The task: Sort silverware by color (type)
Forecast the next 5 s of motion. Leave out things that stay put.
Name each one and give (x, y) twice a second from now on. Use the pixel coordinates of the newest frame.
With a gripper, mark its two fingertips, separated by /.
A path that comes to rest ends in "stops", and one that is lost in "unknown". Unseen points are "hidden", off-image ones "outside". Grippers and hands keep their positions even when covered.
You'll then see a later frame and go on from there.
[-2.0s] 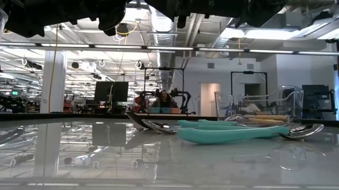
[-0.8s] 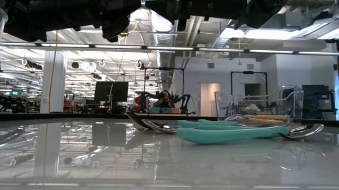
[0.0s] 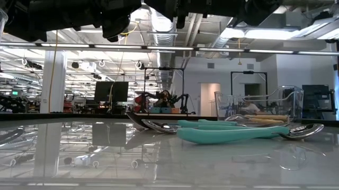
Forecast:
dark metal spoon: (131, 8) (132, 9) (132, 11) (133, 12) (134, 13) (134, 14) (134, 14) (134, 14) (137, 13) (149, 9) (163, 6)
robot's left gripper: (142, 4)/(142, 4) (143, 3)/(143, 3) (143, 4)/(143, 4) (143, 5)/(143, 4) (145, 20)/(144, 11) (145, 29)/(145, 16) (145, 29)/(145, 16) (145, 29)/(145, 17) (145, 32)/(145, 19) (144, 29)/(144, 16) (140, 20)/(139, 5)
robot's right gripper: outside/(144, 2) outside/(143, 7) outside/(141, 1) outside/(140, 2) (139, 1)/(140, 3) (139, 0)/(140, 2) outside/(140, 1) outside/(140, 1) outside outside outside

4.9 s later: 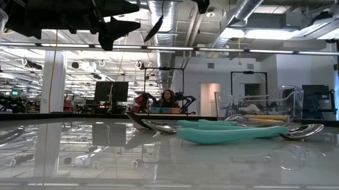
robot's left gripper: (141, 25)/(141, 10) (128, 4)/outside outside outside outside outside outside outside outside outside outside

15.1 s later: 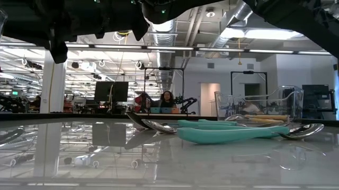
robot's left gripper: outside (103, 1)/outside (103, 1)/outside (103, 1)/outside outside outside outside outside outside outside (100, 0)/outside
robot's right gripper: outside outside outside outside outside/(47, 14) outside outside outside outside/(253, 3) outside/(238, 2) outside

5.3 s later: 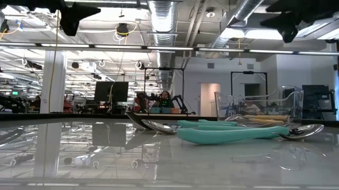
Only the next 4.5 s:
robot's left gripper: (101, 11)/outside (107, 22)/(105, 6) (109, 16)/outside (109, 17)/(107, 0) (109, 17)/(107, 0) (109, 19)/(108, 3) (109, 21)/(108, 5) (108, 27)/(108, 13) (108, 16)/(106, 2) (108, 17)/(105, 3)
robot's right gripper: (265, 10)/(260, 25) (252, 27)/(248, 39) (229, 29)/(227, 42) (210, 63)/(214, 70) (219, 80)/(226, 83) (216, 96)/(224, 99) (215, 96)/(222, 99) (213, 94)/(223, 97) (219, 117)/(230, 116) (221, 127)/(232, 125)

